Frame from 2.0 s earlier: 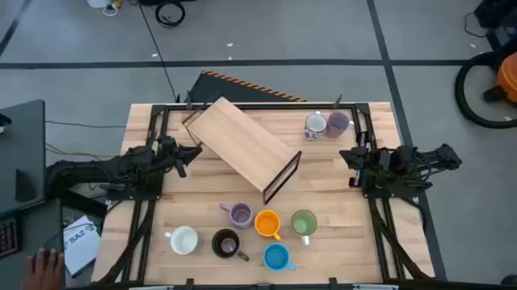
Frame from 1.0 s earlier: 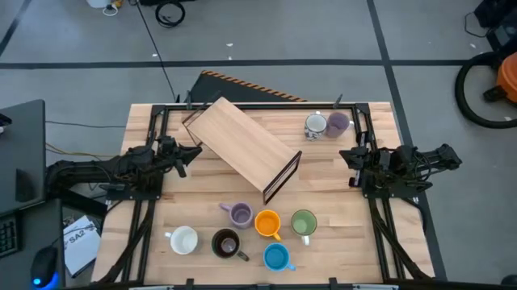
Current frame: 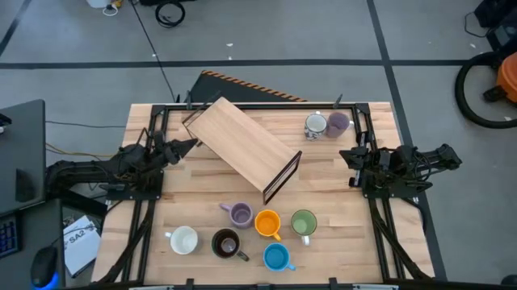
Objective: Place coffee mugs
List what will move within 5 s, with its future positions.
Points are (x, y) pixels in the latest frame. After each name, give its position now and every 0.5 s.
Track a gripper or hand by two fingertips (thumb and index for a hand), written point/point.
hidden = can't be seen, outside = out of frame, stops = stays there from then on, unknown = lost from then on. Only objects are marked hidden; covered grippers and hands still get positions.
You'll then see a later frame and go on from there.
robot's left gripper: (199, 140)/(199, 140) (180, 125)/(178, 125) (201, 134)/(200, 135) (210, 148)/(210, 150) (211, 169)/(212, 171) (198, 226)/(201, 229) (191, 243)/(196, 245) (190, 244)/(200, 247) (193, 244)/(200, 246) (193, 242)/(195, 243) (188, 216)/(189, 218)
robot's right gripper: (340, 151)/(340, 150) (355, 123)/(355, 123) (346, 124)/(346, 124) (361, 111)/(360, 111) (336, 120)/(336, 120) (312, 142)/(312, 141) (306, 143)/(306, 143) (305, 137)/(305, 137) stops

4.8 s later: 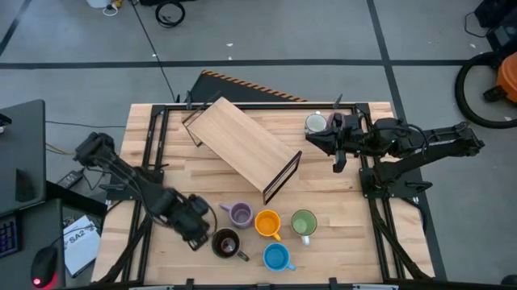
teal mug with white interior: hidden hidden (212, 137) (219, 116) (221, 104) (221, 101) stops
human hand: outside outside outside outside (145, 288)/(140, 280) (151, 285)/(141, 276) (152, 284)/(141, 277) (153, 284)/(141, 277) (155, 282)/(143, 275) (153, 281)/(143, 275) (139, 286)/(132, 280)
robot's left gripper: (192, 230)/(192, 231) (193, 198)/(193, 200) (202, 147)/(202, 149) (209, 124)/(208, 125) (211, 113)/(210, 115) (210, 112)/(209, 113) (211, 110)/(209, 112) (214, 107)/(211, 112) (216, 105)/(213, 110) (216, 101)/(213, 106) (212, 97)/(210, 103)
robot's right gripper: (305, 137)/(305, 136) (300, 140)/(300, 139) (299, 119)/(299, 119) (293, 113)/(293, 113) stops

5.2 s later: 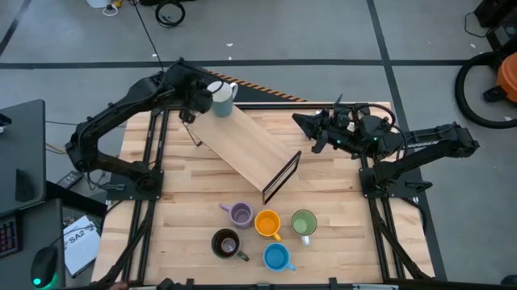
robot's left gripper: (210, 92)/(208, 98) (216, 119)/(216, 126) (222, 173)/(221, 180) (230, 200)/(227, 206) (235, 212)/(230, 217) (236, 212)/(230, 216) (238, 216)/(232, 219) (236, 213)/(230, 217) (231, 214)/(225, 216) stops
robot's right gripper: (293, 115)/(293, 114) (291, 119)/(291, 118) (286, 138)/(286, 138) (286, 145)/(286, 145) stops

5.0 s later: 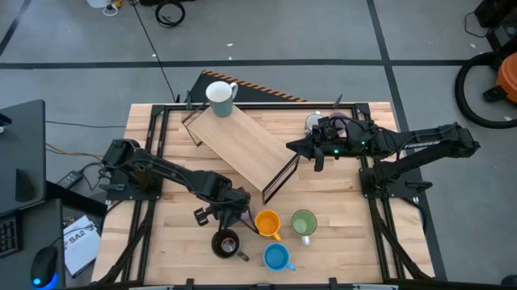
ribbed purple mug: (241, 215) (225, 207) (210, 180) (204, 145) (199, 125) (197, 121) stops
robot's left gripper: (228, 215)/(227, 215) (215, 214)/(214, 215) (207, 186)/(207, 187) (202, 149)/(202, 150) (198, 132)/(198, 133) (196, 127)/(196, 129) (196, 126)/(196, 129) (199, 120)/(199, 126) (197, 117)/(197, 123) (205, 97)/(207, 104) (213, 87)/(217, 93)

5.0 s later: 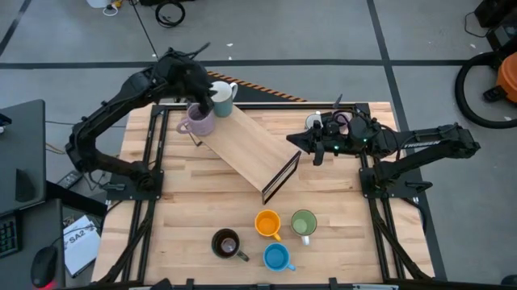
white mug with blue pattern: (315, 126) (315, 126) (315, 126) (315, 126) (315, 126) hidden hidden hidden hidden (296, 103) (273, 105)
robot's left gripper: (213, 87)/(217, 93) (228, 123)/(229, 129) (231, 141)/(233, 146) (234, 148)/(235, 153) (229, 148)/(230, 153) (226, 146)/(227, 152) (226, 146)/(227, 152) (226, 136)/(228, 142) (226, 135)/(226, 143) (222, 138)/(222, 144) (211, 127)/(212, 134)
robot's right gripper: (287, 137)/(287, 137) (286, 147)/(286, 147) (304, 130)/(304, 130) (306, 136)/(309, 132) (311, 136)/(315, 130) (315, 140)/(316, 134) (314, 139)/(314, 137) (311, 135)/(312, 134) (307, 120)/(307, 119) (294, 111)/(295, 110) (274, 110)/(274, 109)

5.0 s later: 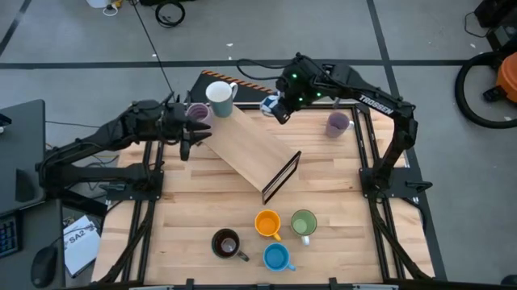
white mug with blue pattern: (273, 105) (270, 116) (280, 141) (279, 143) (279, 143) (278, 137) (272, 138) stops
robot's left gripper: (211, 127)/(212, 134) (210, 125)/(211, 131) (210, 124)/(211, 131) (210, 124)/(211, 130) (210, 124)/(211, 131) (210, 124)/(211, 131) (210, 124)/(211, 130) (210, 124)/(211, 130) (209, 124)/(211, 131) (206, 114)/(208, 121) (203, 110)/(205, 117)
robot's right gripper: (274, 110)/(274, 109) (268, 118)/(269, 117) (277, 146)/(278, 145) (267, 150)/(268, 149) (271, 146)/(272, 145) (270, 144)/(271, 143) (263, 144)/(266, 143) (256, 143)/(262, 139) (266, 125)/(271, 118) (277, 135)/(283, 125) (284, 152)/(289, 144)

